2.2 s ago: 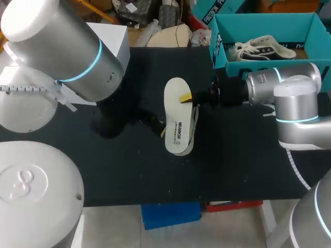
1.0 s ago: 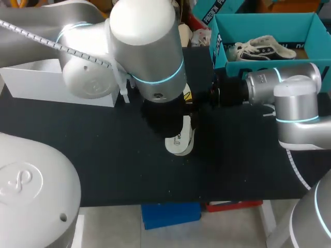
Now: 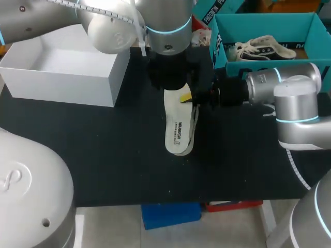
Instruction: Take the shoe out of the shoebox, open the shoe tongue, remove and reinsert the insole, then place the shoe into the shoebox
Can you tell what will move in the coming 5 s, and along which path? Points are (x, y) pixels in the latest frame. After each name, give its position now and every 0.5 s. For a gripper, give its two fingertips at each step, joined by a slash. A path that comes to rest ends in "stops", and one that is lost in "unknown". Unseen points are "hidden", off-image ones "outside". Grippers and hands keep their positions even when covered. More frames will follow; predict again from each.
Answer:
robot's left gripper: (191, 88)/(162, 89) (193, 72)/(165, 73) (193, 79)/(164, 80) (186, 104)/(156, 105) (185, 120)/(154, 123) (175, 117)/(148, 124) (170, 117)/(148, 126) (168, 110)/(151, 125) (164, 109)/(155, 124) (162, 105)/(160, 121) (172, 107)/(173, 119)

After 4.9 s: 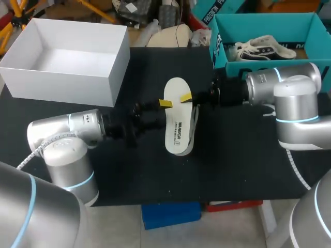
white insole: (178, 115) (178, 114) (180, 115) (175, 126) (167, 136) (160, 144) (155, 153) (160, 157) (171, 148) (176, 139) (180, 131)
robot's left gripper: (172, 105)/(172, 120) (176, 110)/(176, 114) (178, 112)/(178, 113) (176, 121)/(175, 122) (164, 136)/(164, 137) (161, 139)/(161, 140) (157, 149)/(156, 150) (161, 153)/(160, 154) (172, 146)/(170, 147) (176, 138)/(175, 139) (184, 130)/(180, 132)
robot's right gripper: (179, 101)/(179, 101) (179, 101)/(179, 101) (180, 99)/(180, 101) (192, 99)/(196, 109) (208, 108)/(216, 120) (210, 112)/(219, 122) (222, 120)/(236, 131) (230, 122)/(244, 134) stops

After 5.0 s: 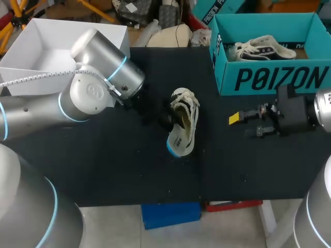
white insole: (180, 131) (180, 132) (179, 133) (180, 131) (181, 127) (182, 123) stops
robot's left gripper: (184, 130)/(180, 132) (189, 127)/(170, 140) (173, 142)/(164, 148) (170, 142)/(169, 143) (172, 134)/(172, 135) (176, 128)/(175, 128) (176, 133)/(176, 133) (182, 137)/(176, 139) (194, 113)/(172, 124) (186, 114)/(163, 122) (182, 110)/(158, 117)

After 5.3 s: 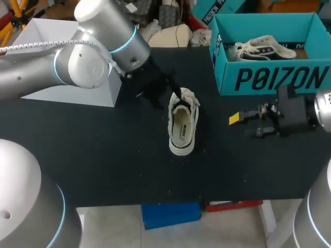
white insole: (183, 123) (183, 123) (183, 123) (183, 123) (183, 123) (183, 123) (183, 123) (183, 122) (185, 107) (179, 78) (136, 52)
black and white canvas shoe: (183, 121) (183, 121) (183, 121) (183, 121) (183, 121) (183, 121) (183, 121) (183, 120) (185, 106) (178, 77) (134, 51)
robot's left gripper: (180, 100)/(165, 109) (180, 105)/(180, 105) (181, 113)/(181, 113) (176, 97)/(169, 102) (173, 108)/(160, 112) (171, 120)/(159, 121) (173, 124)/(162, 126) (173, 122)/(170, 123) (177, 112)/(176, 112) (169, 79)/(169, 80) (124, 54)/(123, 54)

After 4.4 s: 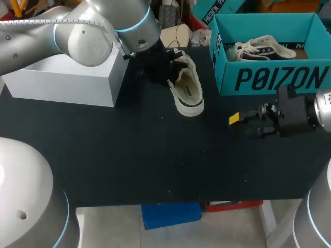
white insole: (185, 85) (148, 55) (95, 44) (71, 47) (67, 54) (66, 58) (66, 62) (66, 65) hidden hidden hidden
black and white canvas shoe: (185, 83) (146, 54) (92, 43) (69, 47) (65, 54) (63, 58) (63, 62) (63, 65) (65, 75) stops
robot's left gripper: (174, 87)/(173, 87) (136, 57)/(136, 58) (80, 49)/(80, 49) (59, 56)/(58, 56) (57, 62)/(57, 63) (57, 66)/(57, 67) (59, 71)/(59, 71) (63, 75)/(62, 76) (65, 74)/(64, 77) (68, 57)/(63, 69) (76, 50)/(71, 69)

